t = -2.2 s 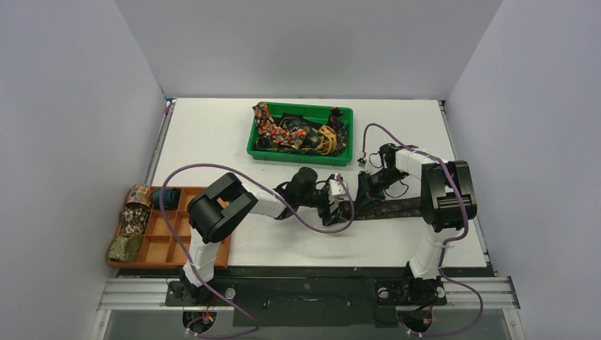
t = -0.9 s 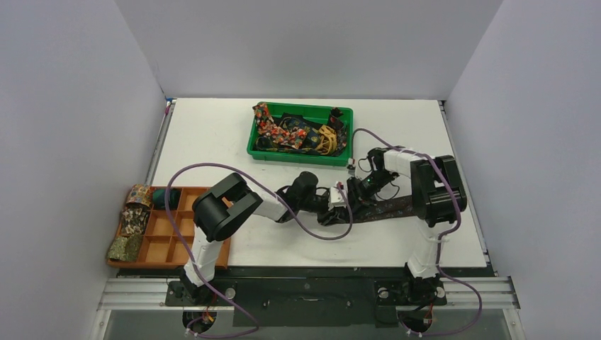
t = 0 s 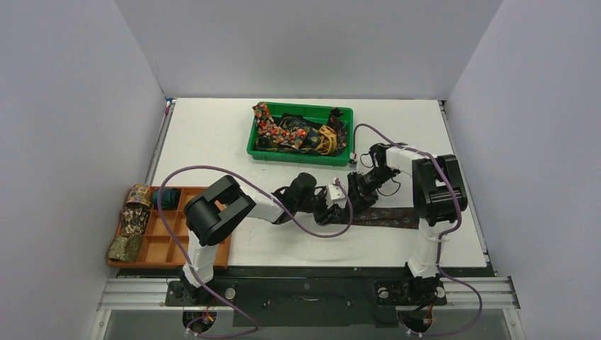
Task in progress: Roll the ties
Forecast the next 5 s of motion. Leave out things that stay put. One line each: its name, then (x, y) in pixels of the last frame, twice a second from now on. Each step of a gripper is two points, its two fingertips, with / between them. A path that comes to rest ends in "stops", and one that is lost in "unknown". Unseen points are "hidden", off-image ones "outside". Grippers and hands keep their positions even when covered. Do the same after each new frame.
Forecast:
dark patterned tie: (380, 217) (379, 217) (379, 217) (378, 218) (378, 218) (360, 207) stops
robot's left gripper: (338, 210)/(340, 219) (337, 210)/(338, 220) (337, 210)/(338, 220) (337, 208)/(340, 226) (347, 211)/(349, 223) (325, 207)/(327, 216) (322, 208)/(324, 216) (323, 208)/(325, 217) (322, 201)/(326, 221) (338, 198)/(341, 218) (337, 207)/(339, 215)
robot's right gripper: (346, 210)/(353, 212) (336, 208)/(345, 209) (334, 211)/(336, 211) (345, 214)/(347, 214) (350, 217)/(352, 217) (331, 208)/(333, 208) (328, 202)/(337, 201) (327, 210)/(329, 210) (338, 210)/(339, 210) (343, 212)/(345, 212) (342, 214)/(345, 214)

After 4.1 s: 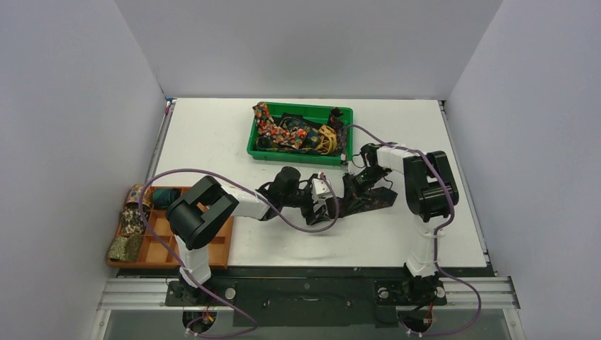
robot's left gripper: (326, 197)/(330, 218) (341, 200)/(343, 216) (333, 211)/(335, 219) (333, 212)/(334, 219) (334, 211)/(335, 219) (333, 211)/(335, 219) (332, 200)/(335, 218) (342, 196)/(344, 215) (341, 207)/(341, 217) (340, 210)/(338, 220) (338, 203)/(340, 211)

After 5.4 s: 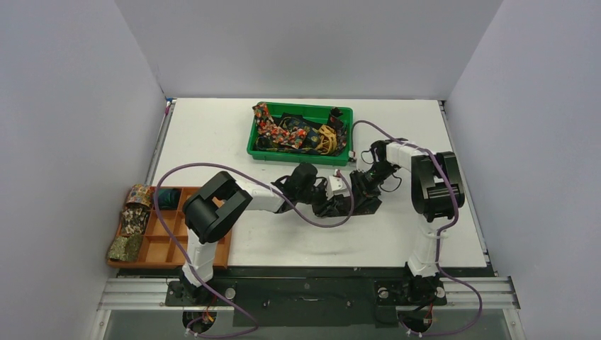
robot's left gripper: (336, 204)/(338, 212) (336, 203)/(338, 212) (336, 201)/(339, 212) (341, 197)/(344, 211) (345, 202)/(347, 210) (345, 202)/(346, 211) (345, 201)/(347, 212) (348, 197)/(351, 215) (353, 201)/(355, 209) stops
robot's right gripper: (351, 209)/(355, 210) (339, 197)/(347, 200) (343, 200)/(344, 200) (348, 200)/(349, 200) (350, 201)/(354, 202) (346, 199)/(353, 202) (345, 202)/(347, 202) (352, 203)/(354, 204) (356, 203)/(358, 203) (353, 196)/(361, 198) (353, 201)/(355, 201)

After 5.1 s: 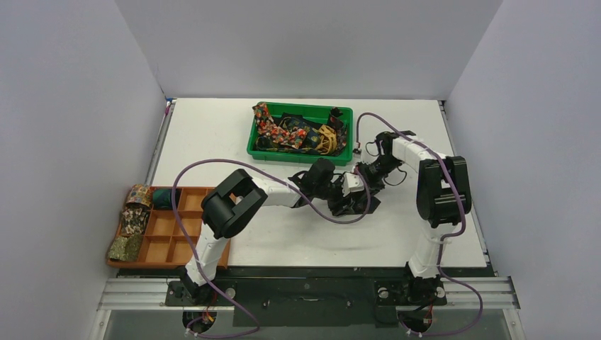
dark patterned tie: (358, 203) (357, 202) (356, 204) (356, 205) (355, 205) (352, 205) (351, 204) (352, 198) (347, 170) (329, 144) (315, 144)
robot's left gripper: (351, 197)/(354, 212) (354, 197)/(356, 208) (352, 202)/(352, 212) (351, 202)/(352, 213) (351, 202)/(352, 213) (342, 197)/(346, 221) (349, 195)/(352, 220) (349, 202)/(350, 219) (298, 150)/(315, 169) (287, 142)/(295, 142) (301, 148)/(303, 144)
robot's right gripper: (355, 202)/(356, 202) (364, 208)/(366, 208) (372, 201)/(381, 203) (359, 199)/(371, 207) (354, 201)/(362, 205) (357, 204)/(359, 205) (350, 208)/(352, 208) (349, 204)/(352, 204) (354, 170)/(357, 170) (329, 140)/(332, 141) (310, 142)/(311, 143)

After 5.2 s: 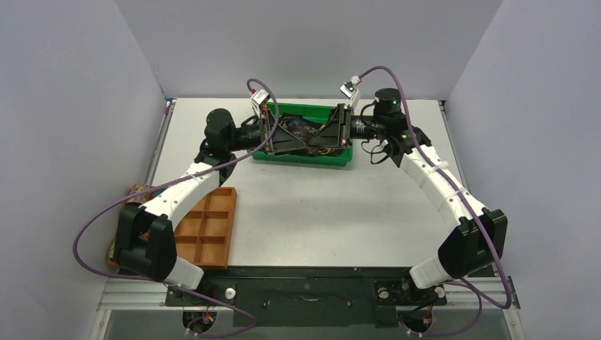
dark patterned tie: (310, 144) (309, 144) (305, 146) (237, 167) (197, 194) (195, 200) (195, 199) (192, 199) stops
robot's left gripper: (304, 148)/(305, 144) (305, 148)/(306, 143) (302, 148)/(303, 146) (229, 165)/(236, 163) (189, 200)/(199, 199) (191, 204)/(201, 203) (186, 202)/(197, 201) (183, 202)/(201, 202) (173, 186)/(195, 187) (183, 197)/(192, 197) (170, 155)/(199, 157)
robot's right gripper: (309, 142)/(310, 143) (308, 144)/(309, 144) (308, 145)/(311, 147) (334, 142)/(357, 135) (348, 149)/(372, 141) (347, 150)/(371, 143) (348, 150)/(372, 143) (349, 150)/(372, 143) (349, 149)/(373, 143) (356, 150)/(379, 146) (380, 151)/(405, 150)

